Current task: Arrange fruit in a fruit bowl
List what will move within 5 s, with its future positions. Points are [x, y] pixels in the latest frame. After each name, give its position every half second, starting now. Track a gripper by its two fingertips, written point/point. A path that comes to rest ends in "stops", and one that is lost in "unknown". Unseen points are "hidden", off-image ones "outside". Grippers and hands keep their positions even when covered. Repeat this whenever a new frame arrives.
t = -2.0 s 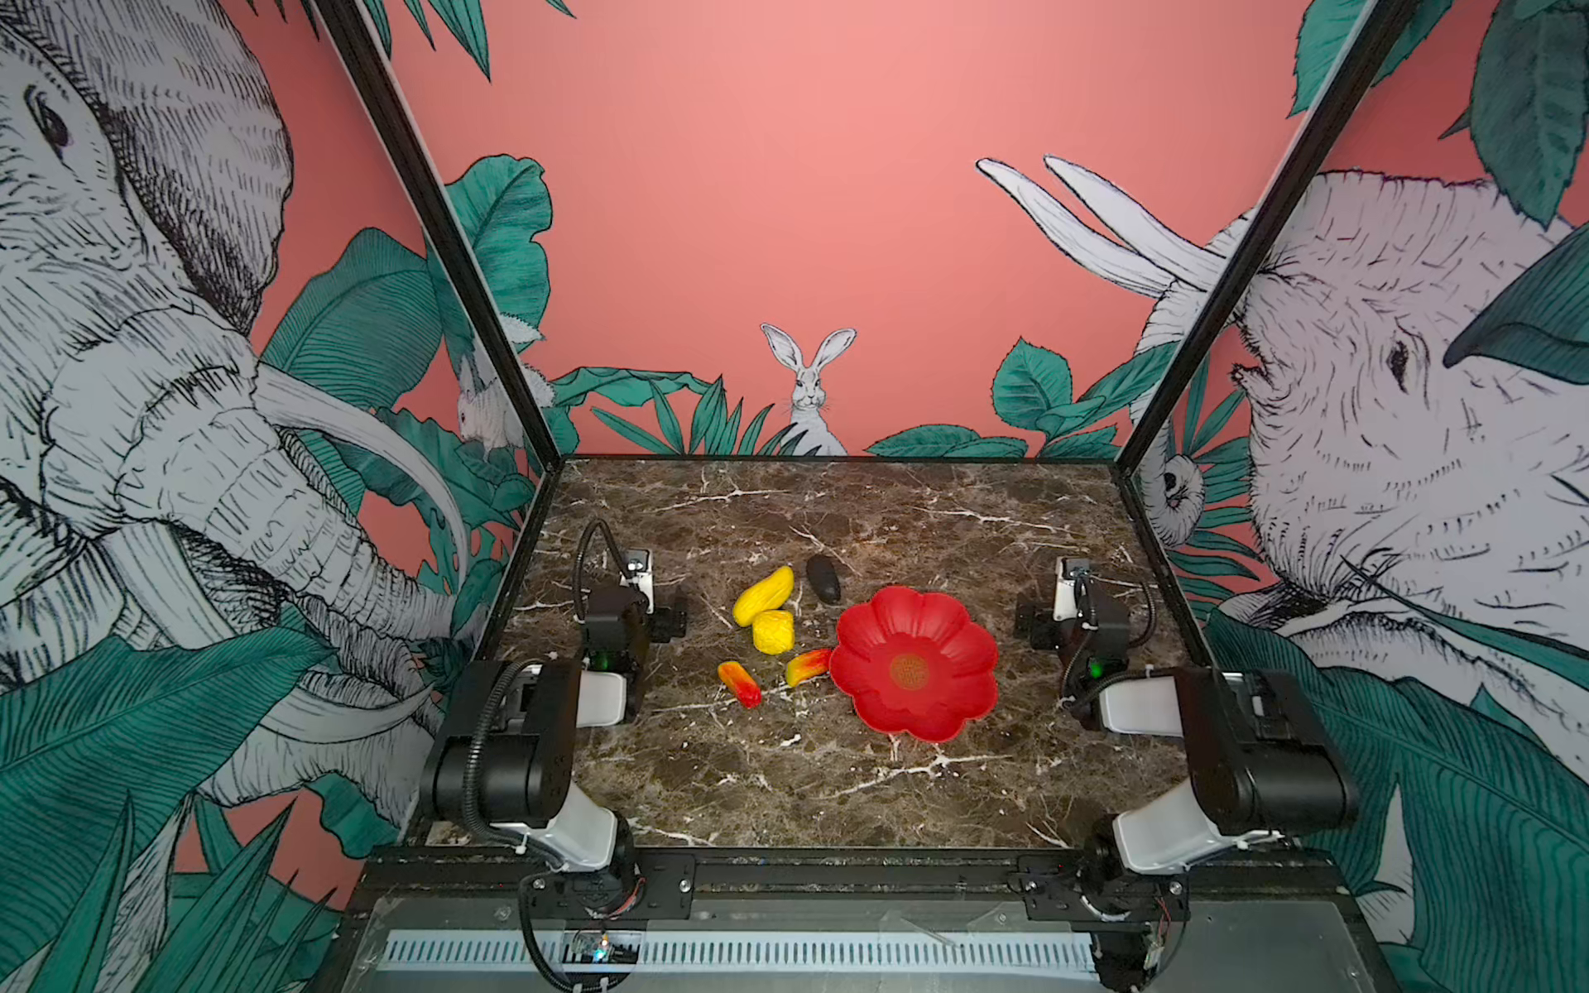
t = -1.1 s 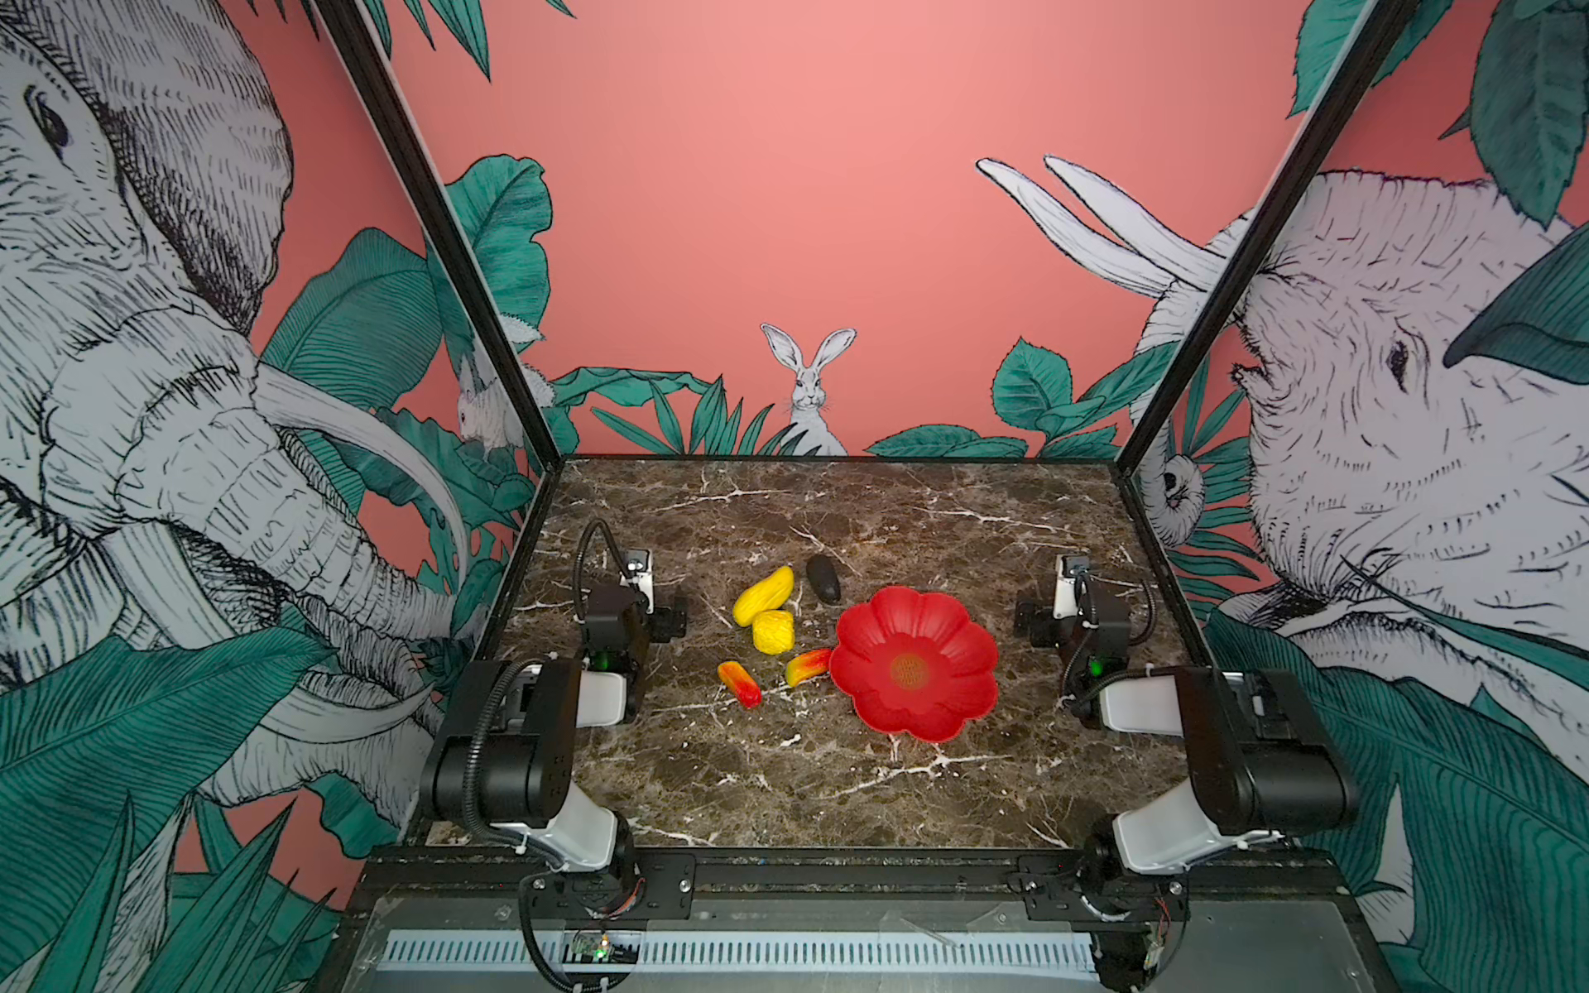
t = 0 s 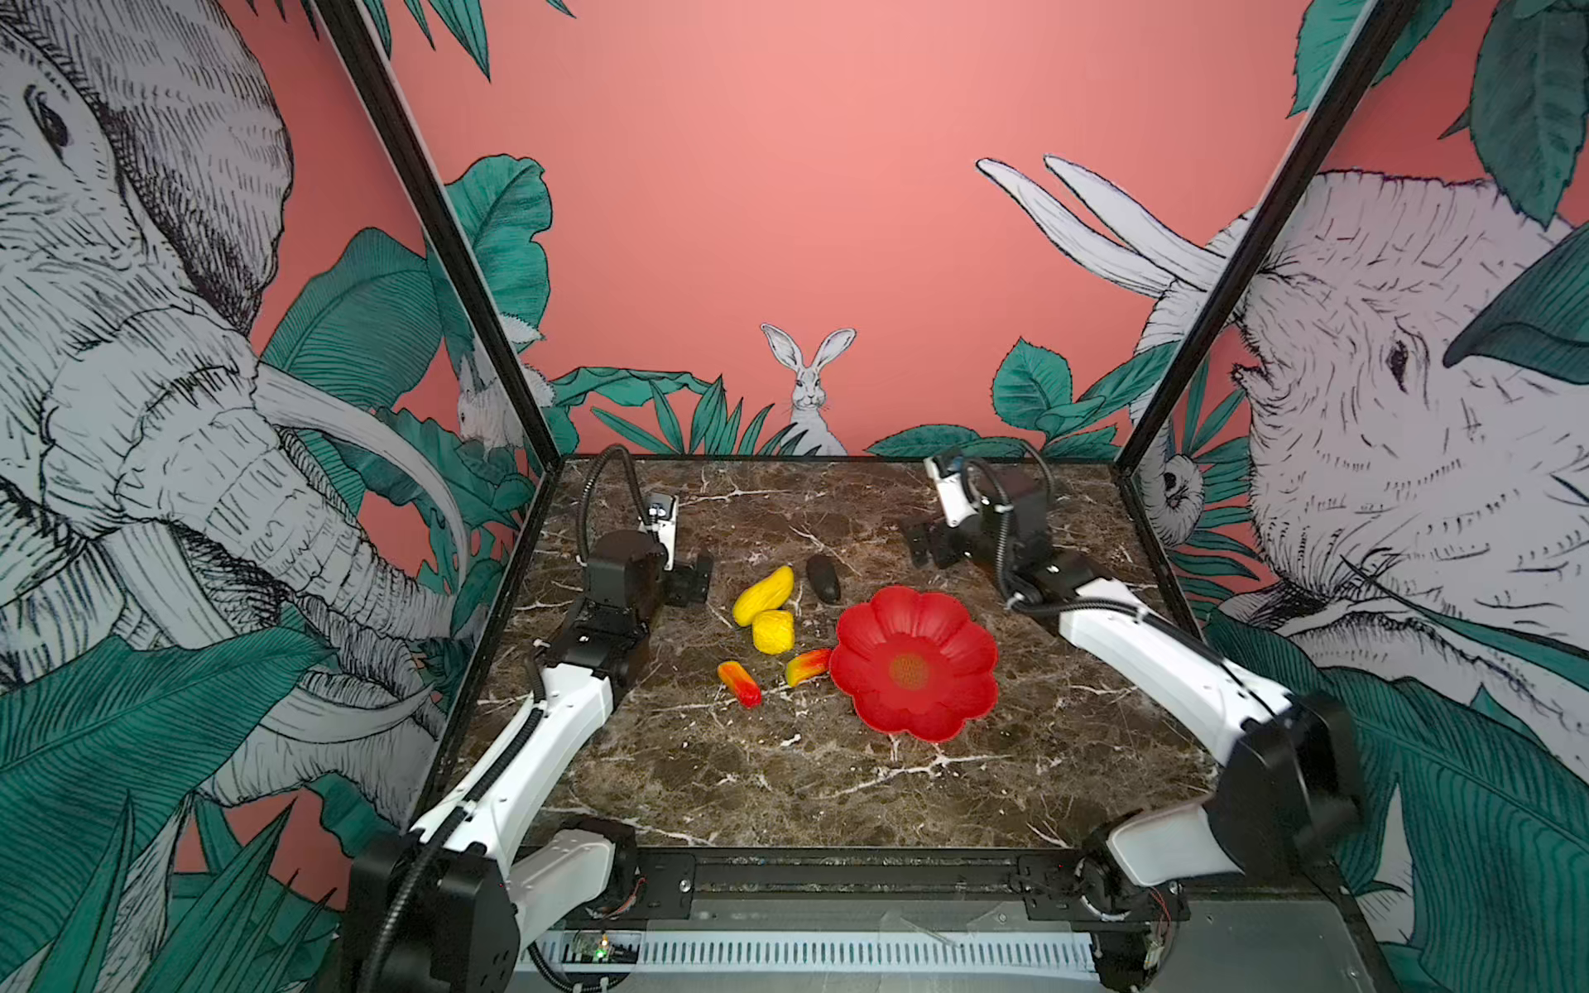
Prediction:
dark avocado: [822, 578] [822, 578] [822, 578] [822, 578] [856, 569] [924, 626] [926, 639] stops
left gripper: [708, 556]/[703, 583] [715, 578]/[703, 616] stops
right gripper: [916, 559]/[904, 529] [839, 566]/[822, 541] [829, 591]/[812, 562] [827, 592]/[811, 570] [856, 582]/[841, 560] [924, 641]/[909, 619] [926, 654]/[911, 631] [925, 654]/[906, 627] [893, 642]/[871, 611] [817, 632]/[795, 605] [787, 633]/[760, 611]

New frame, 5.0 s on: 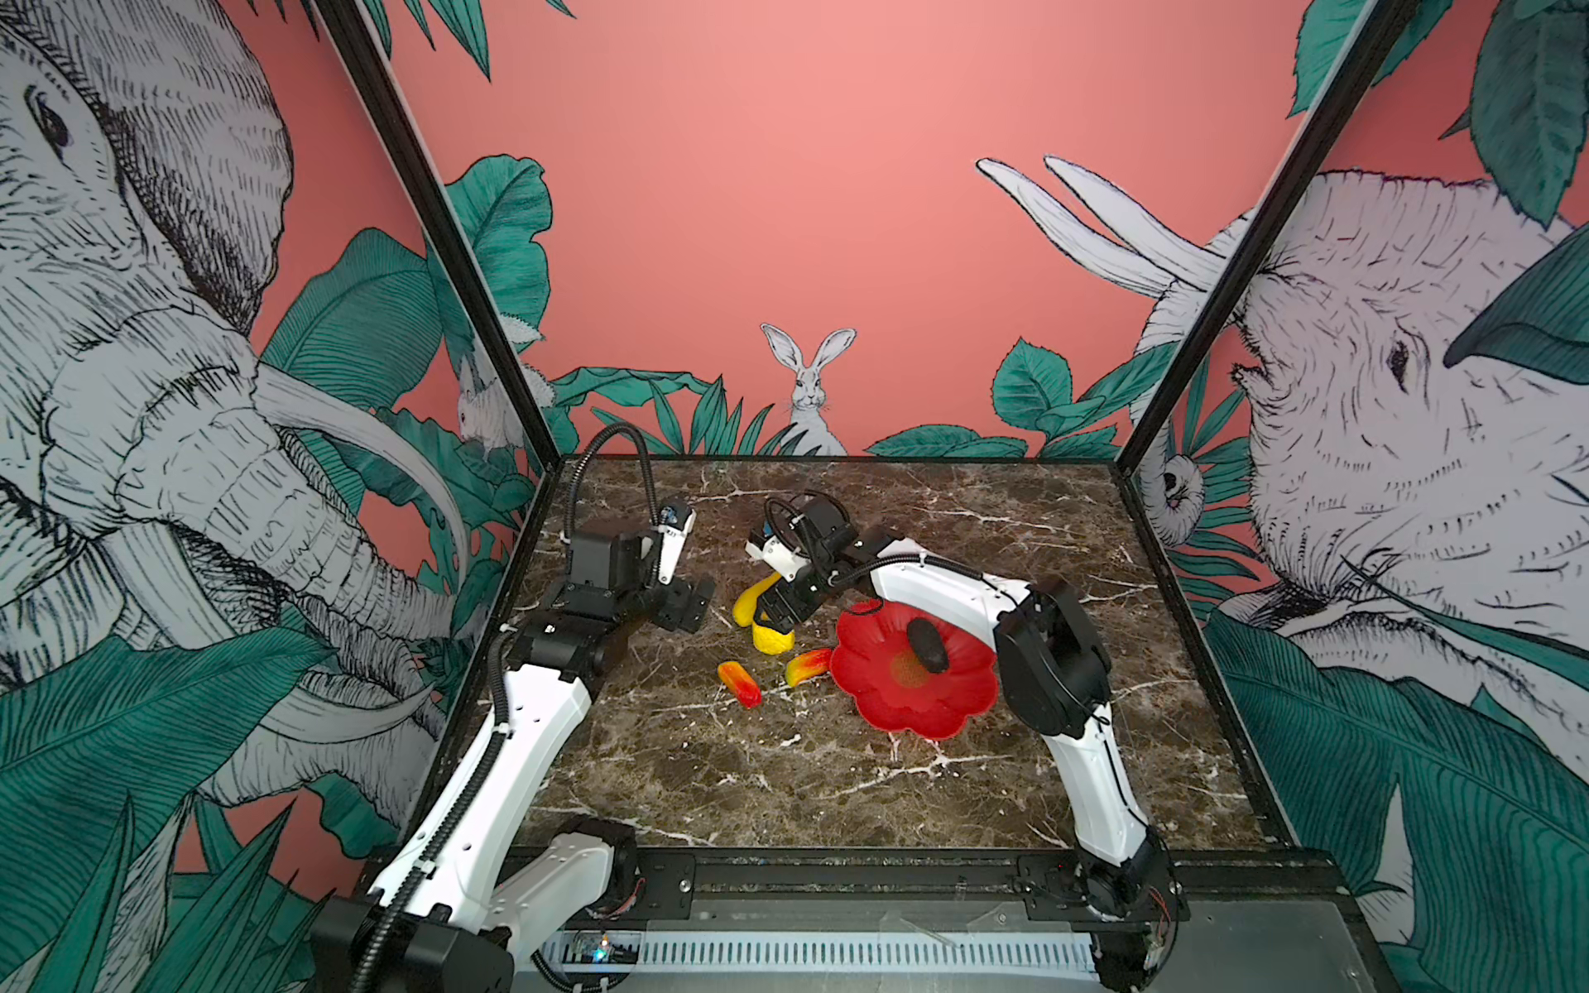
yellow bell pepper: [772, 631] [772, 631] [777, 633] [824, 566] [901, 643] [894, 645] stops
right gripper: [787, 633]/[760, 611] [787, 643]/[760, 623] [790, 640]/[762, 626] [837, 583]/[814, 556] [909, 658]/[886, 633] [904, 660]/[879, 638] [883, 648]/[857, 622] [863, 636]/[836, 606] [797, 615]/[773, 588] [770, 599]/[752, 572] [769, 608]/[751, 582]

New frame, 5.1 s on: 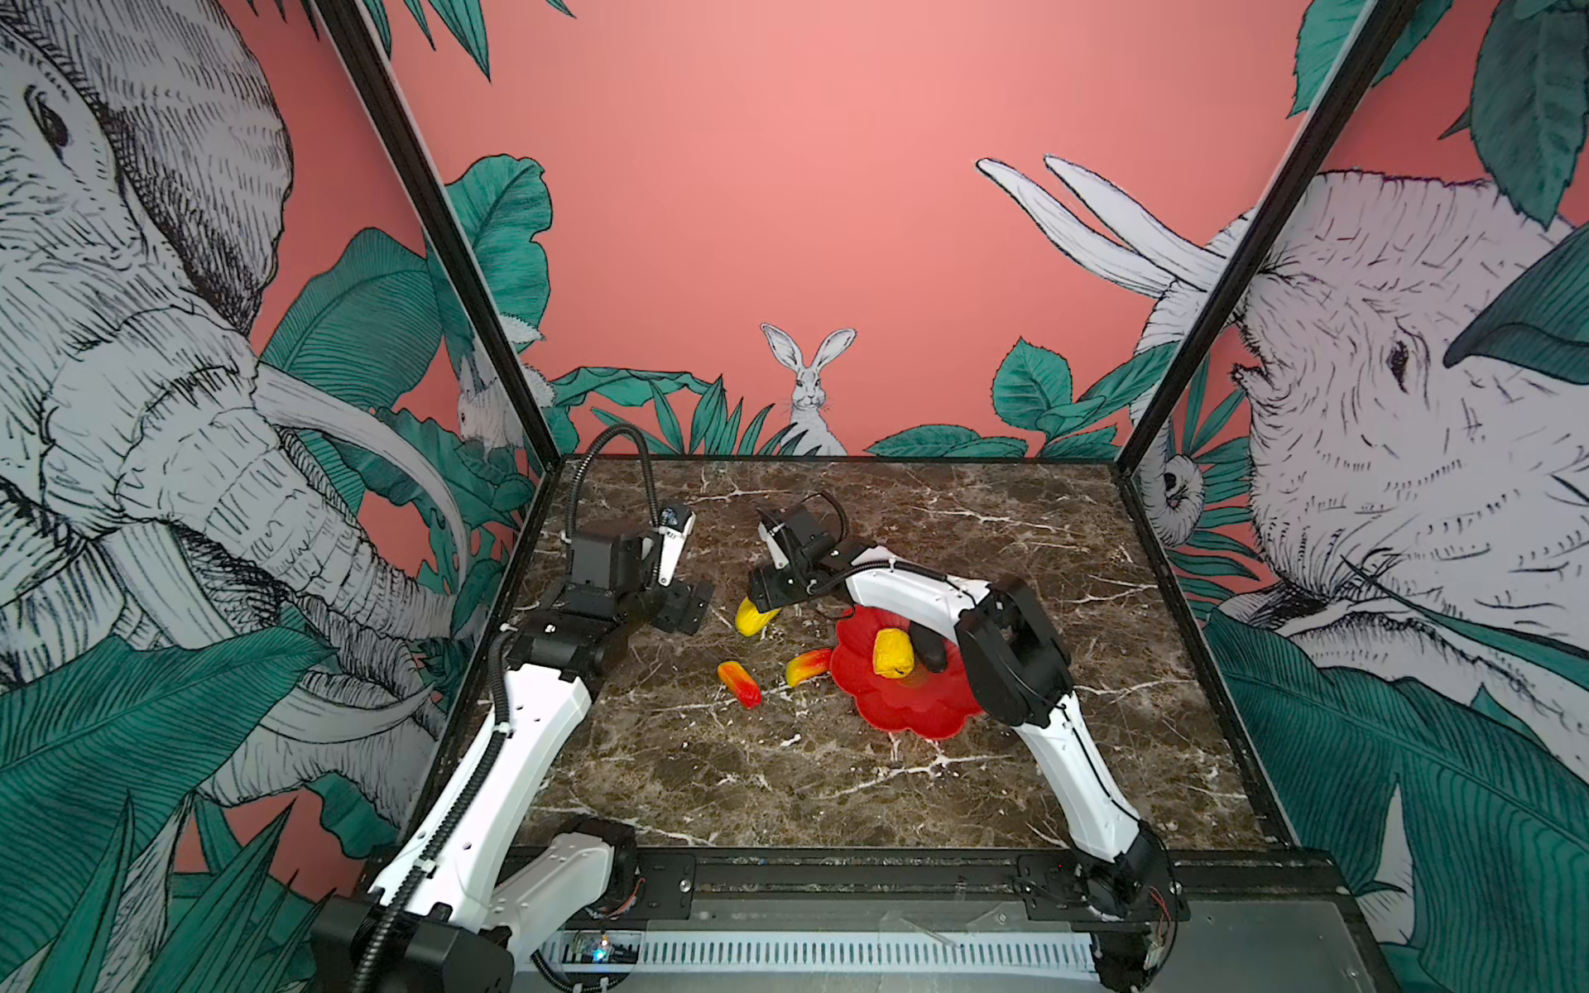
long yellow mango: [765, 603] [772, 608] [799, 621] [799, 621] [799, 622] [794, 618] [804, 612] [868, 598] [878, 647] stops
right gripper: [770, 611]/[752, 586] [780, 611]/[765, 588] [884, 559]/[866, 531] [824, 616]/[804, 589] [808, 629]/[786, 605] [800, 620]/[782, 598] [812, 615]/[795, 593] [880, 606]/[862, 581] [884, 653]/[867, 627] stops

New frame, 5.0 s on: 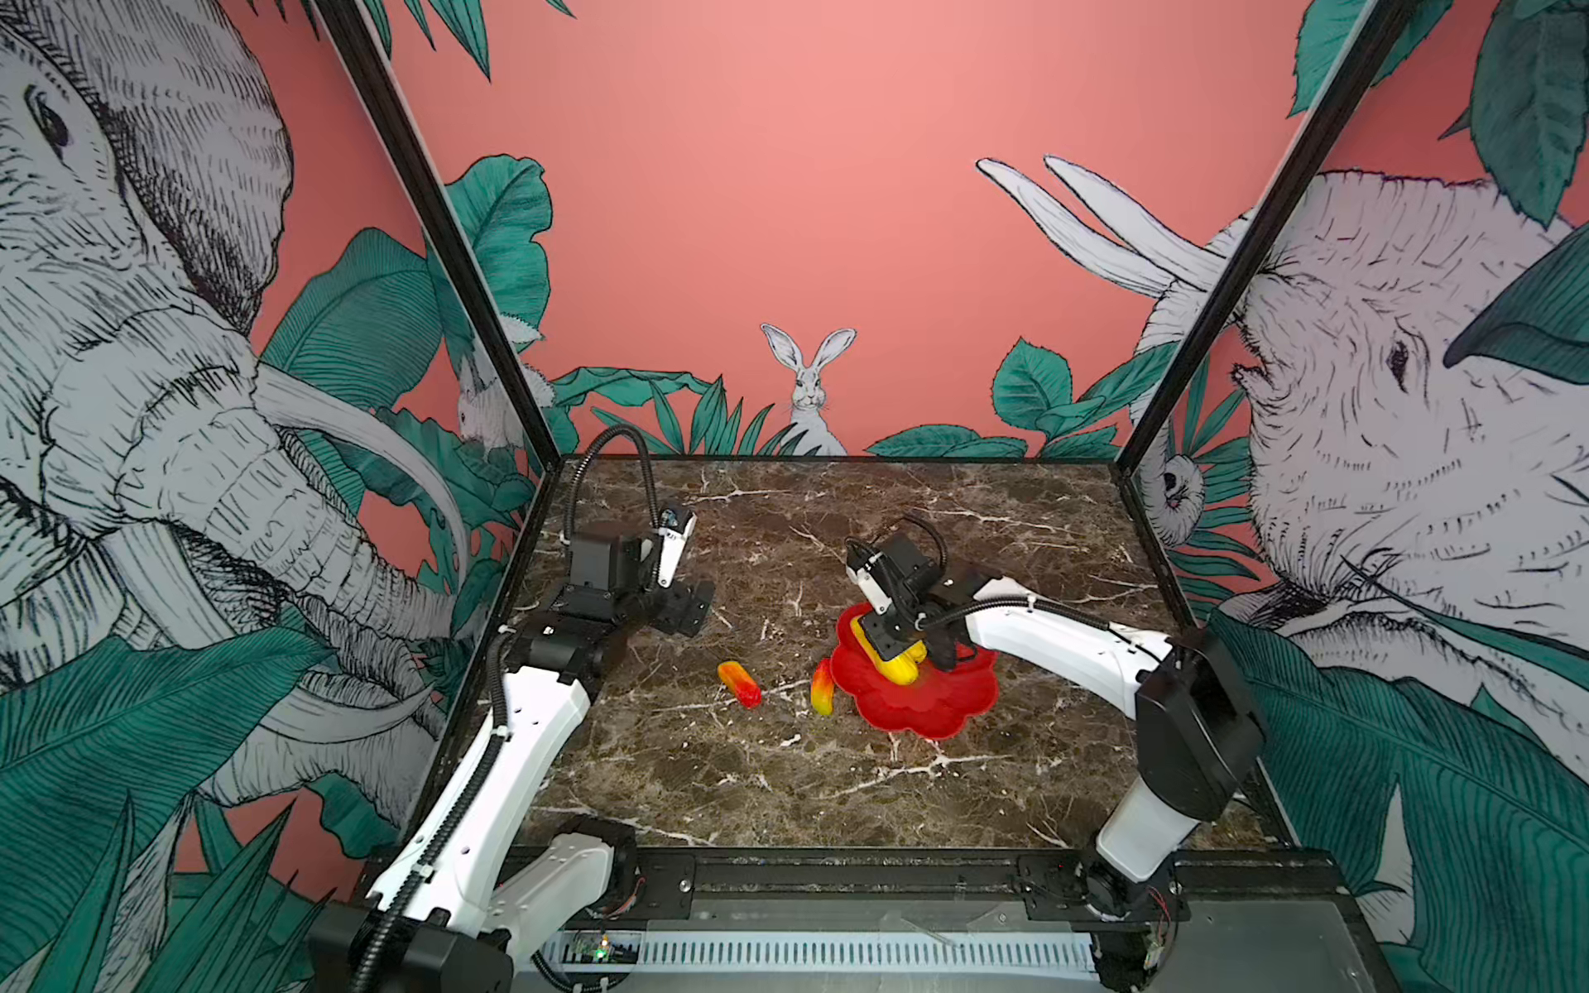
small red-orange mango: [740, 683] [740, 683] [740, 683] [742, 682] [754, 680] [913, 645] [936, 677] stops
right gripper: [889, 658]/[864, 626] [854, 659]/[829, 628] [800, 710]/[771, 688] [759, 695]/[734, 670] [769, 693]/[746, 670] [924, 667]/[904, 640] [944, 691]/[924, 666] [870, 693]/[845, 665] [799, 723]/[775, 695] stops

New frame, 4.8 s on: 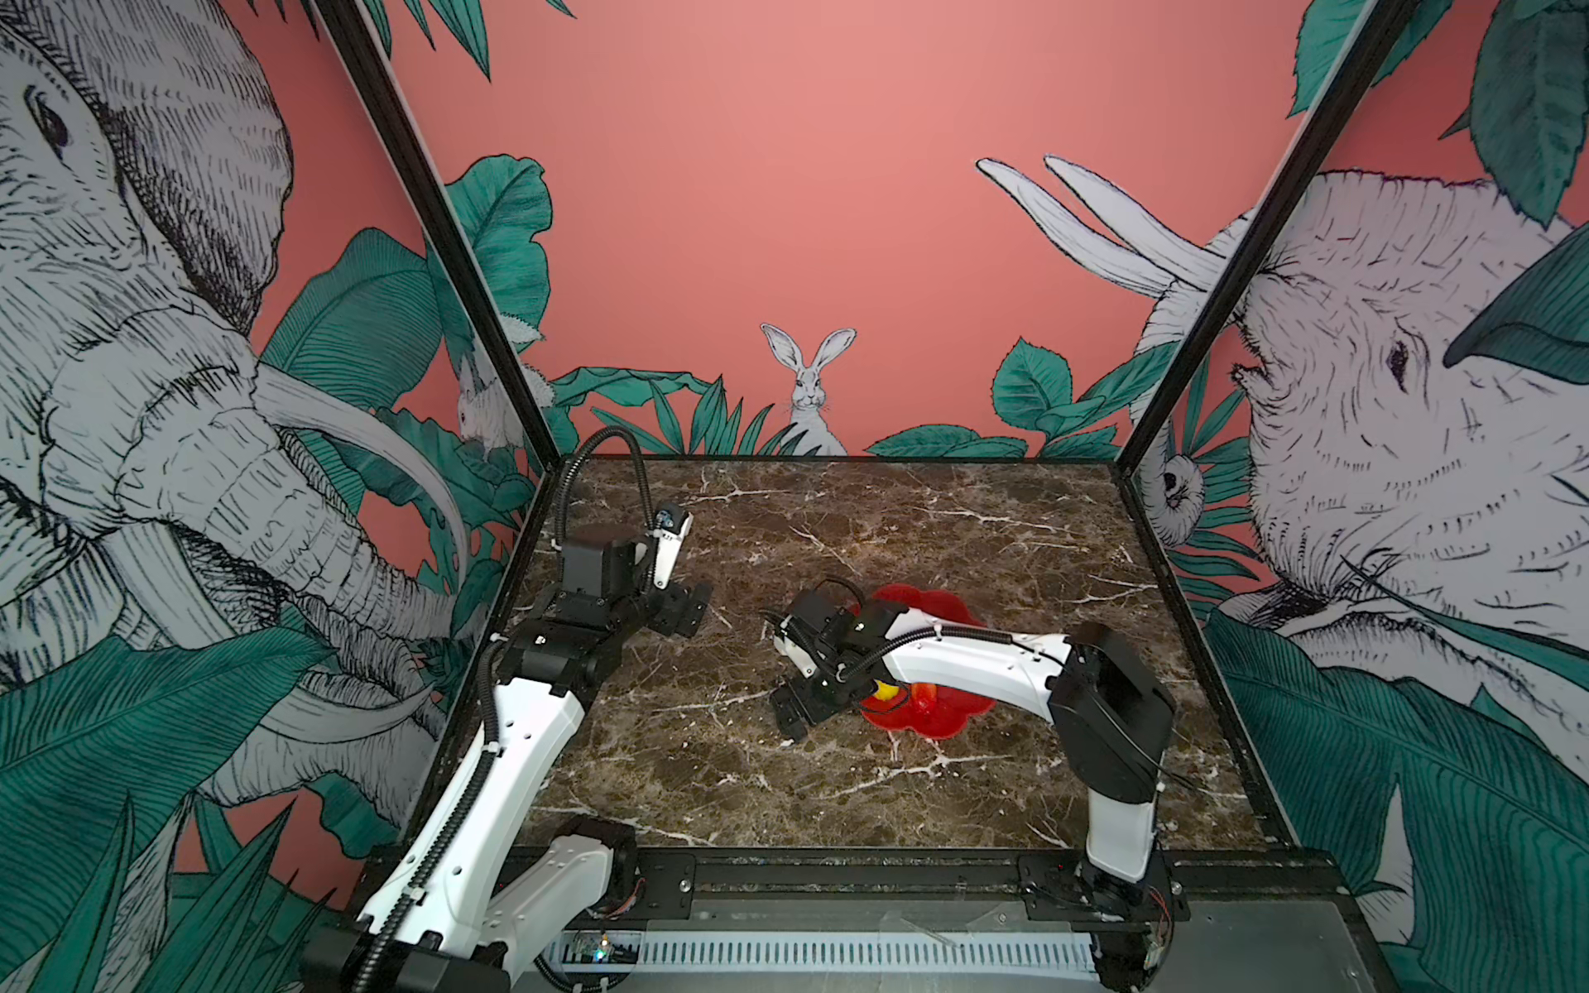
small red-yellow mango: hidden hidden hidden [824, 663] [890, 678] [920, 688] stops
right gripper: [794, 737]/[775, 705] [797, 727]/[777, 695] [811, 706]/[791, 679] [834, 690]/[814, 663] [905, 701]/[886, 673] [927, 697]/[907, 666] [986, 618]/[981, 583] [1030, 633]/[1030, 601] [1028, 636]/[1030, 608] [1021, 627]/[1023, 601] [1023, 670]/[1025, 645]

